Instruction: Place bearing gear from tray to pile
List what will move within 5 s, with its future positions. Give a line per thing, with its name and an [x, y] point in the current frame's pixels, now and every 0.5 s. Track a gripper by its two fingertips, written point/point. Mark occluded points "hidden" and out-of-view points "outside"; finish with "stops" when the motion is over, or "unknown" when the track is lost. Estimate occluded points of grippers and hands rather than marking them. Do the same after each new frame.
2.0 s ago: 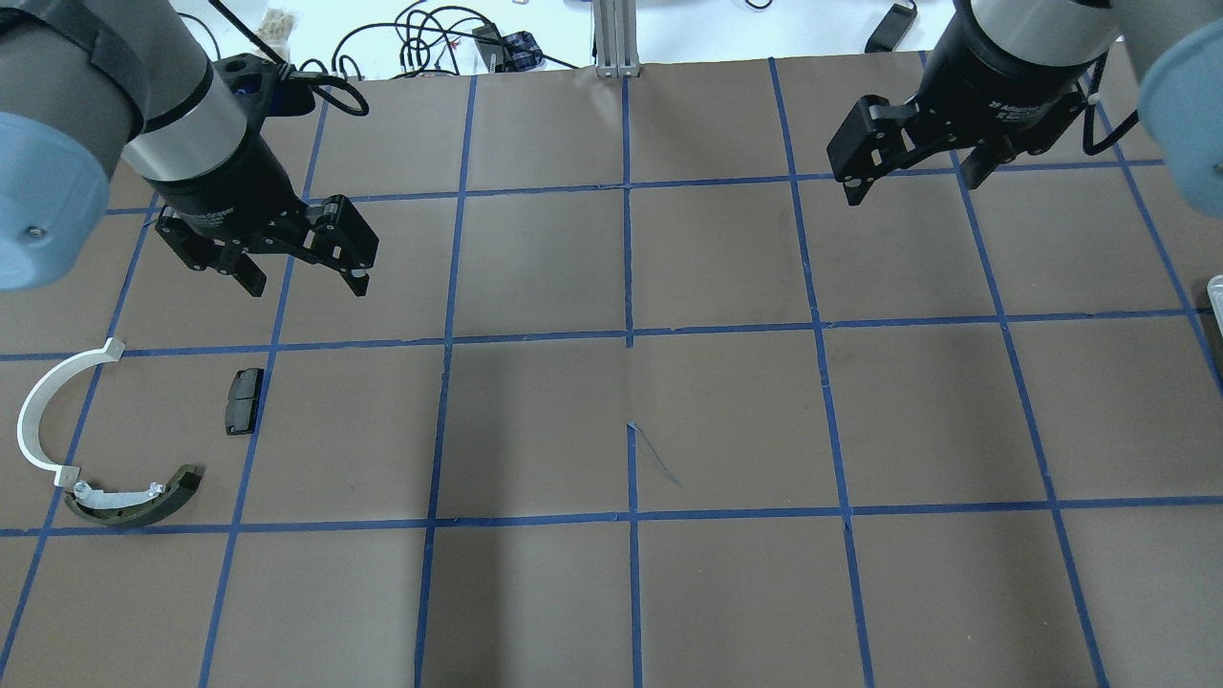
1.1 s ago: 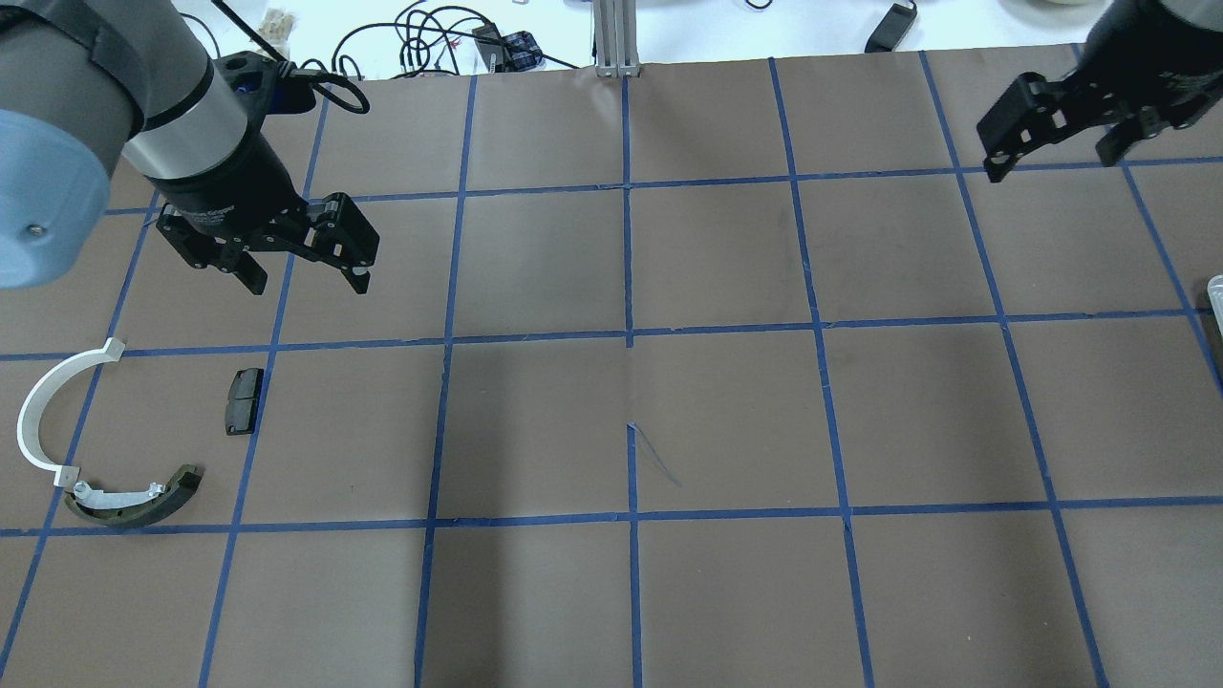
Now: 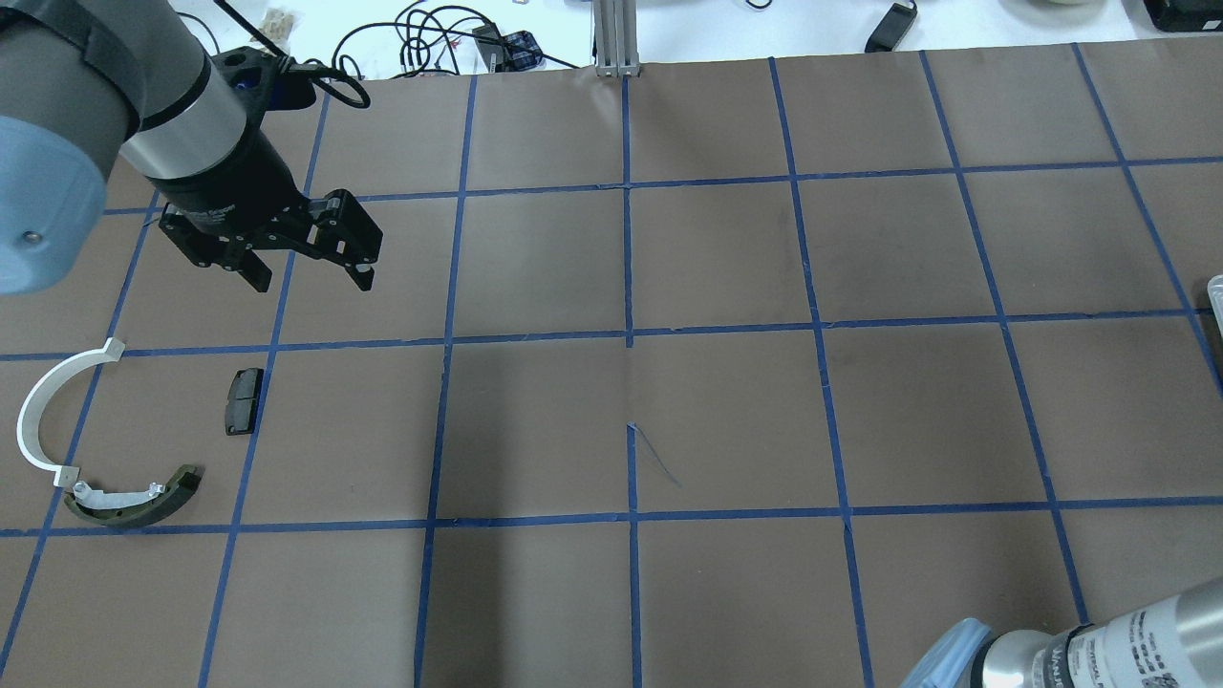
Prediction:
small black bearing gear: hidden hidden hidden hidden hidden hidden hidden [992, 284] [734, 324] [609, 369] [589, 384]
robot's right gripper: outside outside outside outside outside outside outside [993, 275]/[1010, 271] [718, 310]/[736, 309] [596, 379]/[614, 378] [626, 327]/[687, 311]

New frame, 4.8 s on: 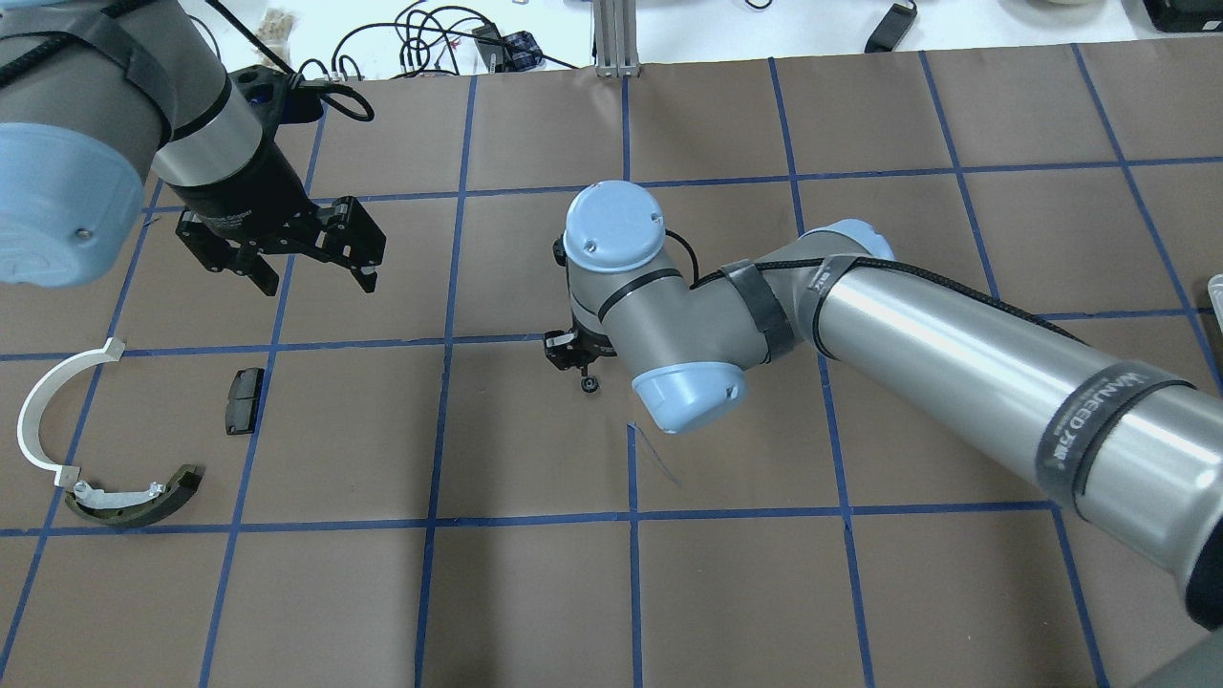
small black bearing gear: [589, 384] [589, 384] [589, 384] [589, 384] [589, 384] [588, 383] [579, 375] [554, 357] [393, 312] [250, 342] [175, 393]
robot's left gripper: [281, 289]/[370, 285] [334, 301]/[418, 295] [476, 323]/[554, 326] [532, 356]/[602, 364] [551, 379]/[614, 389] [562, 386]/[615, 395] [582, 389]/[599, 392] [539, 353]/[556, 357] [379, 303]/[396, 306] [234, 341]/[251, 343] [158, 394]/[174, 396]
robot's right gripper: [591, 367]/[629, 362] [720, 291]/[787, 263] [977, 283]/[1027, 235] [1200, 335]/[1216, 274] outside outside outside outside outside [1213, 308]/[1219, 289] [962, 260]/[976, 246]

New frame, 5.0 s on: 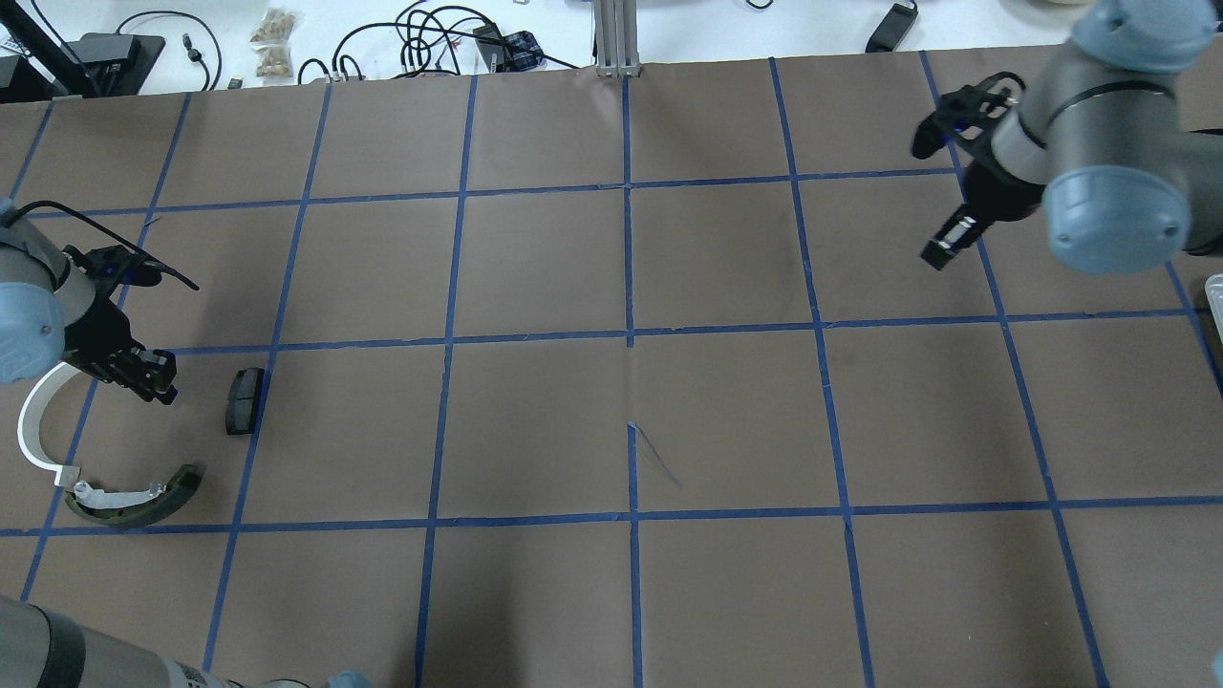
robot's left gripper: [157, 396]/[173, 398] [160, 404]/[177, 407] [139, 384]/[193, 392] [181, 331]/[249, 337] [286, 305]/[357, 308] [426, 334]/[497, 345] [518, 379]/[586, 392] [556, 393]/[622, 409] [574, 405]/[634, 422] [595, 412]/[622, 419] [597, 391]/[614, 396]
robot's right gripper: [938, 261]/[952, 248] [708, 328]/[728, 319] [613, 388]/[634, 384] [600, 372]/[641, 367] [677, 273]/[755, 264] [787, 224]/[882, 214] [807, 199]/[910, 188] [825, 189]/[929, 178] stops

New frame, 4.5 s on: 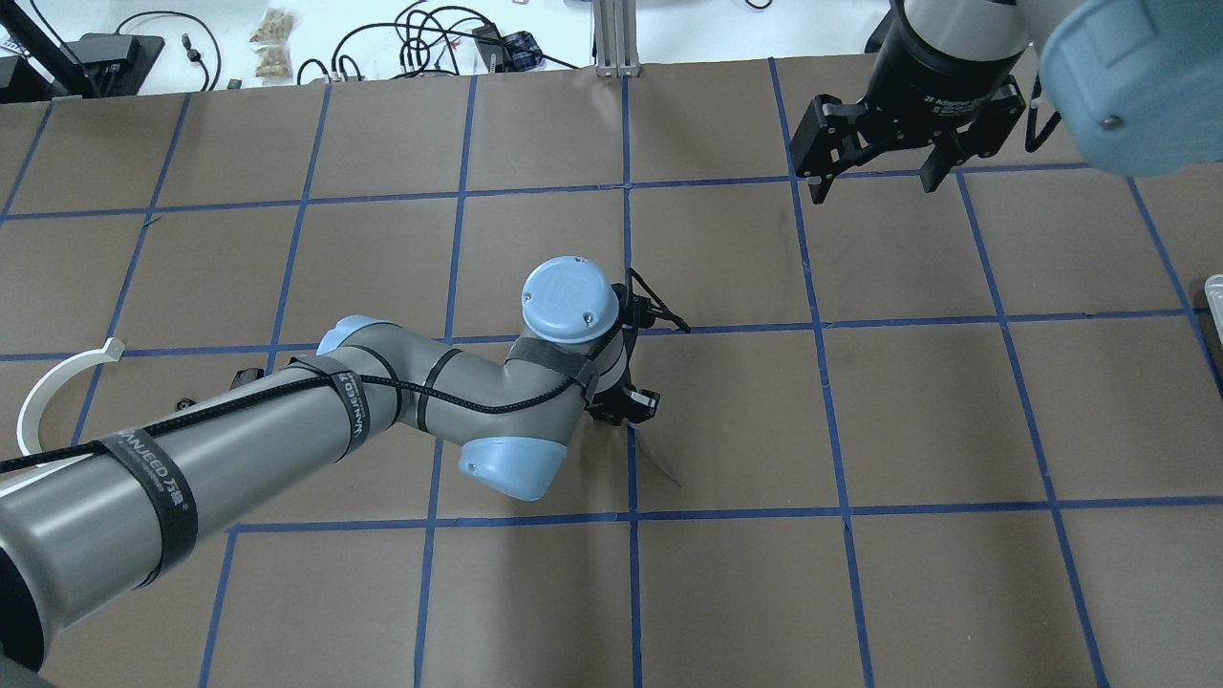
robot's left gripper: [595, 412]/[622, 419] [597, 391]/[614, 396] [484, 338]/[501, 341] [312, 327]/[330, 328] [188, 361]/[205, 363] [141, 395]/[158, 396] [152, 405]/[167, 407] [150, 405]/[168, 406] [116, 387]/[176, 392] [131, 332]/[197, 338] [187, 289]/[262, 291]

